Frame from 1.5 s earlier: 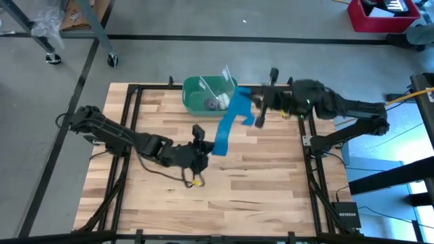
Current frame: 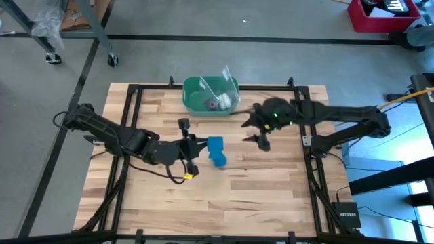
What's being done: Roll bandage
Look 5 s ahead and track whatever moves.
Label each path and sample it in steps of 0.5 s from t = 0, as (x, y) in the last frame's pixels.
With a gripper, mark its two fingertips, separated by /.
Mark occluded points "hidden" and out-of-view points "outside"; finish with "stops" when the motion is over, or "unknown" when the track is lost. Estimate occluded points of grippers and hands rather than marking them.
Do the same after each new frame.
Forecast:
blue bandage: (216, 150) (218, 147) (221, 143) (222, 142) (221, 146) (219, 150) stops
robot's left gripper: (212, 139)/(212, 140) (215, 135)/(215, 136) (217, 133)/(217, 134) (217, 130)/(218, 131) (217, 132)/(217, 133) (211, 138)/(211, 139) (214, 135)/(214, 135) (215, 137)/(216, 137) (215, 137)/(215, 138) (212, 129)/(213, 129) (210, 122)/(210, 122)
robot's right gripper: (242, 140)/(241, 127) (227, 152)/(227, 139) (228, 156)/(226, 144) (225, 153)/(224, 143) (222, 146)/(222, 142) (225, 154)/(225, 153) (225, 154)/(225, 149) (222, 157)/(222, 147) (217, 153)/(217, 150) (221, 169)/(221, 169) (222, 182)/(222, 182)

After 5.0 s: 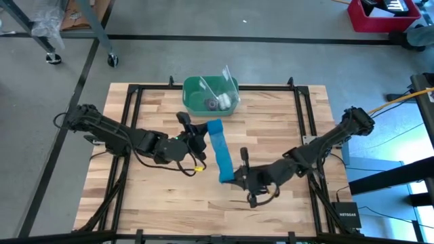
blue bandage: (220, 150) (218, 142) (216, 135) (215, 132) (215, 136) (215, 140) (218, 141) (221, 142) (222, 141) (224, 134) (226, 129)
robot's left gripper: (210, 122)/(210, 122) (213, 133)/(213, 133) (213, 136)/(213, 137) (213, 137)/(213, 137) (212, 133)/(212, 134) (212, 134)/(212, 134) (214, 133)/(214, 134) (217, 134)/(217, 135) (217, 135)/(217, 135) (217, 138)/(217, 139) (216, 157)/(216, 158)
robot's right gripper: (222, 182)/(222, 182) (215, 144)/(215, 144) (206, 103)/(206, 103) (205, 119)/(209, 108) (213, 120)/(218, 110) (220, 130)/(224, 121) (241, 149)/(241, 136) (229, 158)/(229, 143) (221, 161)/(221, 160) (220, 125)/(220, 124) (223, 94)/(224, 93)

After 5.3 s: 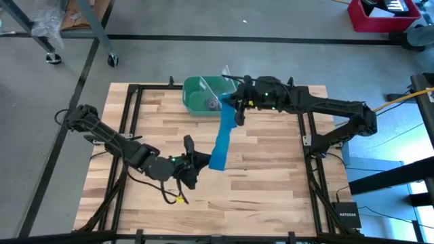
blue bandage: (224, 134) (224, 132) (226, 116) (226, 119) (226, 121) (233, 131) (212, 152) (213, 161) (213, 155) (214, 159) (215, 154)
robot's left gripper: (215, 158)/(215, 159) (215, 157)/(215, 158) (216, 151)/(216, 152) (215, 151)/(216, 152) (214, 150)/(214, 150) (216, 154)/(216, 155) (202, 146)/(202, 147) (209, 151)/(209, 152) (209, 149)/(209, 150) (209, 149)/(209, 150) (212, 150)/(212, 151)
robot's right gripper: (222, 102)/(223, 99) (223, 107)/(227, 94) (223, 87)/(228, 73) (210, 94)/(215, 81) (224, 101)/(228, 86) (253, 117)/(255, 101) (254, 131)/(255, 116) (252, 136)/(253, 122) (236, 146)/(237, 132) (227, 160)/(224, 149) (223, 156)/(222, 150)

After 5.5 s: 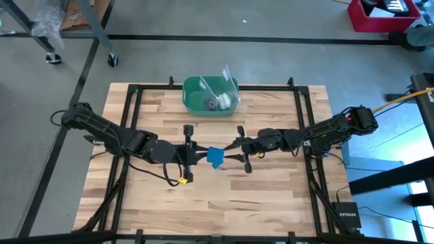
blue bandage: (216, 157) (216, 158) (216, 159) (215, 163) (215, 167) (212, 169) (218, 153) (219, 154) (220, 155) (220, 155) (217, 150)
robot's left gripper: (213, 151)/(213, 152) (213, 154)/(213, 155) (213, 152)/(213, 153) (213, 152)/(213, 153) (206, 175)/(206, 176) (207, 164)/(207, 165) (211, 141)/(211, 142) (214, 142)/(214, 143) (214, 144)/(215, 144) (214, 144)/(215, 144) (208, 132)/(209, 133)
robot's right gripper: (224, 157)/(223, 151) (223, 153)/(222, 147) (223, 155)/(223, 149) (223, 153)/(223, 153) (228, 139)/(228, 138) (231, 143)/(232, 134) (229, 153)/(229, 140) (225, 154)/(225, 142) (218, 161)/(217, 150) (218, 158)/(217, 154) (220, 166)/(220, 166)

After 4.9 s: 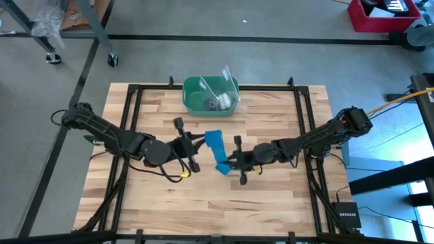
blue bandage: (218, 150) (216, 151) (219, 159) (218, 145) (218, 135) (219, 135) (218, 138) (217, 141) (216, 145) (216, 134) (217, 136)
robot's left gripper: (210, 135)/(211, 135) (205, 126)/(206, 127) (209, 127)/(210, 128) (216, 134)/(216, 134) (217, 138)/(217, 138) (217, 138)/(217, 139) (217, 138)/(217, 138) (216, 135)/(217, 136) (214, 138)/(214, 139) (215, 129)/(215, 130) (215, 130)/(215, 131)
robot's right gripper: (219, 163)/(219, 163) (221, 182)/(221, 182) (217, 172)/(217, 172) (211, 137)/(211, 137) (212, 113)/(212, 113) (211, 124)/(212, 116) (216, 127)/(217, 113) (229, 126)/(229, 112) (238, 129)/(238, 114) (245, 133)/(245, 120) (243, 133)/(244, 120)

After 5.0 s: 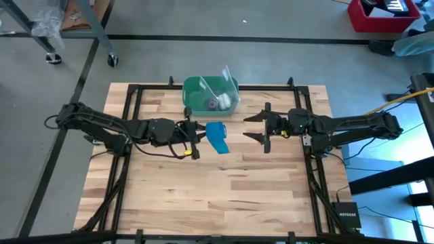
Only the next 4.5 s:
blue bandage: (217, 136) (217, 135) (216, 135) (217, 136) (220, 137) (222, 137) (223, 137) (225, 136) (230, 121) (234, 109)
robot's left gripper: (215, 130)/(215, 131) (215, 130)/(215, 131) (215, 130)/(215, 131) (215, 130)/(215, 131) (221, 133)/(221, 134) (221, 132)/(222, 133) (221, 132)/(221, 133) (221, 133)/(221, 133) (220, 134)/(220, 135) (216, 141)/(216, 142)
robot's right gripper: (243, 133)/(244, 120) (243, 133)/(244, 120) (243, 133)/(244, 121) (243, 133)/(244, 121) (240, 134)/(239, 122) (230, 155)/(227, 142) (228, 150)/(227, 148) (229, 145)/(229, 144) (233, 102)/(233, 101) (251, 72)/(251, 72)

